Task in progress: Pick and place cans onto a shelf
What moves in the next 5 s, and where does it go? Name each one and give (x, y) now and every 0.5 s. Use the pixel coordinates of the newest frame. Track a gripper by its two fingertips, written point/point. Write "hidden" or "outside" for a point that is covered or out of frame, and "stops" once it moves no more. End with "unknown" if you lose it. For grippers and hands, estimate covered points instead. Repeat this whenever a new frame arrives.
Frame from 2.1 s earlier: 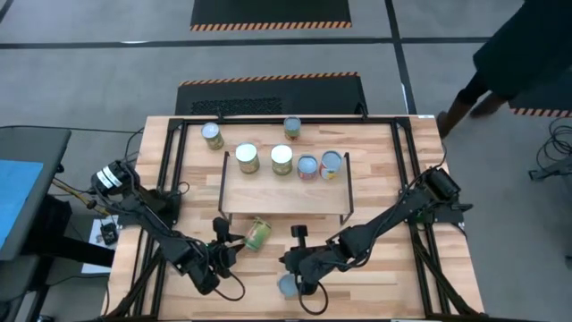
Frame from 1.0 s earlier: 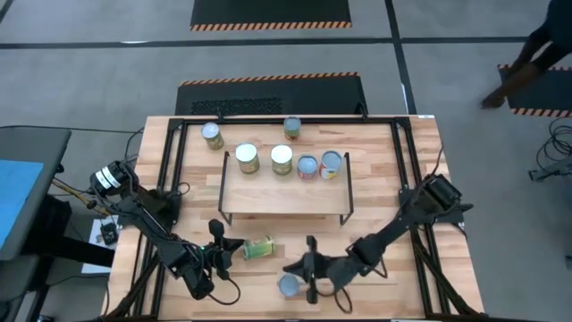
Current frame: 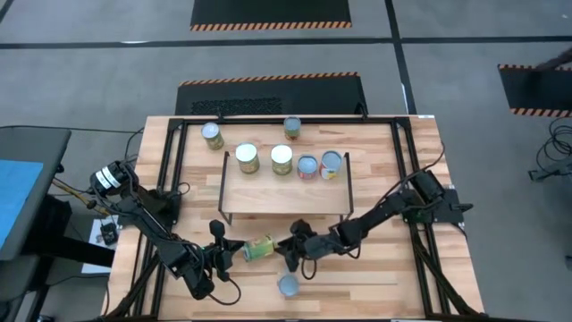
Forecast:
green can: (257, 248) (257, 249) (259, 249) (264, 246) (270, 243) (267, 245) (265, 246) (270, 244) (273, 243) stops
robot's left gripper: (245, 243)/(245, 243) (245, 243)/(245, 243) (245, 243)/(245, 243) (245, 240)/(245, 244) (244, 240)/(245, 248) (242, 239)/(243, 246) (242, 243)/(242, 248) (242, 244)/(242, 247) (242, 245)/(242, 246) (244, 247)/(244, 248) (249, 255)/(249, 256)
robot's right gripper: (274, 249)/(277, 243) (270, 250)/(274, 243) (268, 255)/(269, 253) (270, 252)/(270, 251) (278, 247)/(278, 247) (279, 251)/(279, 251) (271, 252)/(271, 252) (279, 249)/(279, 248) (280, 251)/(278, 248) (285, 256)/(284, 253) (291, 264)/(291, 263)

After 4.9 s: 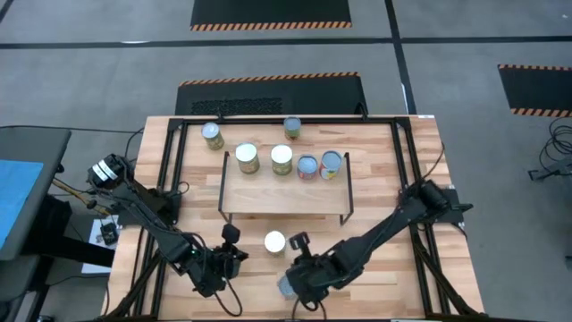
green can: (275, 244) (275, 244) (275, 244) (276, 243) (276, 242) (273, 242) (261, 233) (246, 196) (246, 182) stops
robot's left gripper: (248, 254)/(248, 255) (261, 250)/(258, 254) (268, 249)/(264, 254) (269, 244)/(267, 248) (268, 242)/(266, 245) (267, 248)/(267, 248) (254, 242)/(254, 242) (239, 203)/(239, 203) (242, 185)/(242, 185) stops

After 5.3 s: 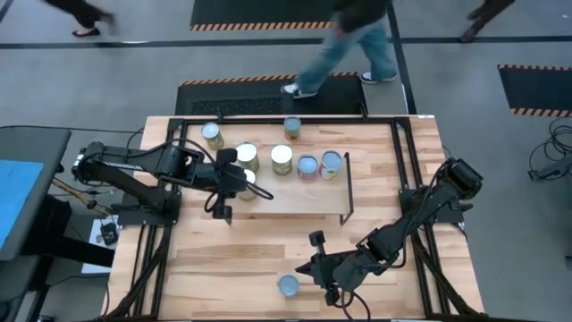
green can: (213, 136) (213, 136) (213, 136) (213, 136) (213, 136) (213, 136) (213, 136) (212, 135) (211, 131) (205, 121) (195, 114)
robot's left gripper: (244, 188)/(244, 188) (245, 187)/(245, 188) (245, 186)/(244, 193) (215, 159)/(215, 164) (205, 134)/(205, 134) (212, 130)/(213, 133) (213, 134)/(214, 139) (212, 131)/(213, 135) (212, 133)/(212, 133) (206, 123)/(206, 123) (186, 121)/(186, 121)
robot's right gripper: (296, 271)/(296, 270) (296, 271)/(296, 270) (296, 271)/(296, 270) (299, 277)/(299, 277) (298, 276)/(298, 275) (298, 276)/(298, 275) (300, 279)/(300, 278) (300, 279)/(300, 278) (300, 279)/(300, 279) (300, 279)/(300, 278) (306, 262)/(306, 262)

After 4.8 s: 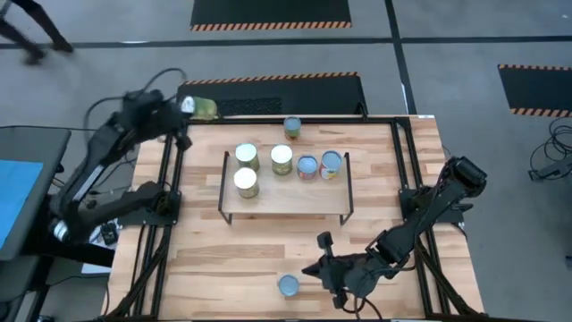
green can: (198, 108) (190, 123) (189, 129) (188, 135) (194, 138) (211, 135) (229, 132) (235, 132) (241, 135) (253, 140) (267, 145)
robot's left gripper: (193, 116)/(193, 116) (175, 132)/(175, 132) (169, 141)/(169, 141) (170, 143)/(170, 143) (170, 144)/(170, 144) (175, 154)/(175, 154) (178, 157)/(178, 157) (204, 137)/(204, 137) (213, 127)/(214, 127) (219, 119)/(219, 119) (221, 112)/(221, 112)
robot's right gripper: (303, 272)/(303, 272) (295, 244)/(295, 244) (261, 197)/(263, 189) (220, 165)/(225, 153) (199, 156)/(202, 147) (214, 199)/(214, 191) (253, 226)/(253, 226) (271, 238)/(271, 238) (277, 247)/(277, 246) (285, 249)/(285, 248) (303, 258)/(303, 258)

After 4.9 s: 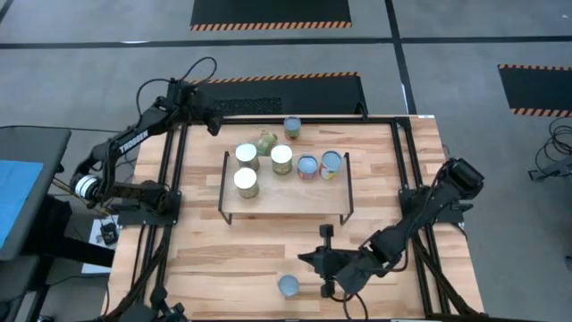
green can: (265, 144) (275, 148) (285, 150) (298, 155) (308, 160) (313, 163) (315, 164) (315, 164) (315, 163) (305, 158) (293, 154)
robot's left gripper: (222, 113)/(222, 113) (222, 111)/(222, 111) (212, 120)/(212, 120) (218, 129)/(218, 129) (222, 134)/(222, 134) (224, 137)/(224, 137) (227, 137)/(227, 137) (230, 137)/(230, 137) (230, 137)/(230, 137) (230, 138)/(230, 138) (228, 133)/(228, 133)
robot's right gripper: (299, 258)/(299, 257) (301, 261)/(301, 261) (315, 236)/(315, 235) (344, 133)/(344, 132) (354, 104)/(354, 104) (349, 133)/(349, 133) (340, 146)/(341, 145) (335, 153)/(336, 150) (329, 158)/(329, 154) (323, 155)/(323, 152) (328, 141)/(328, 139)

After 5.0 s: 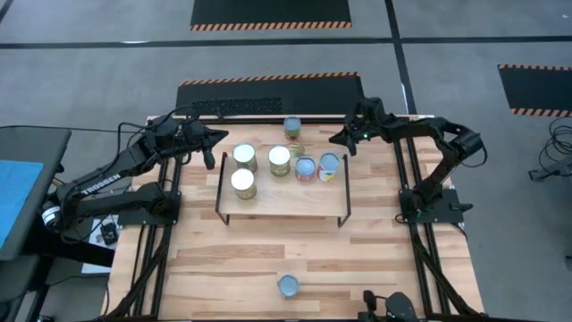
green can: (293, 154) (289, 153) (296, 156) (304, 159) (312, 162) (315, 164) (315, 165) (314, 163) (308, 161) (303, 159) (298, 155)
robot's left gripper: (228, 133)/(228, 133) (221, 114)/(221, 114) (238, 101)/(238, 101) (241, 99)/(241, 99) (243, 102)/(243, 102) (248, 109)/(248, 109) stops
robot's right gripper: (328, 141)/(328, 139) (334, 137)/(334, 137) (341, 123)/(341, 123) (339, 115)/(339, 115) (335, 110)/(335, 110) (329, 125)/(330, 123) (330, 141)/(331, 139) (325, 151)/(325, 149) (317, 156)/(316, 153) (310, 158)/(310, 155) (309, 154)/(309, 153)

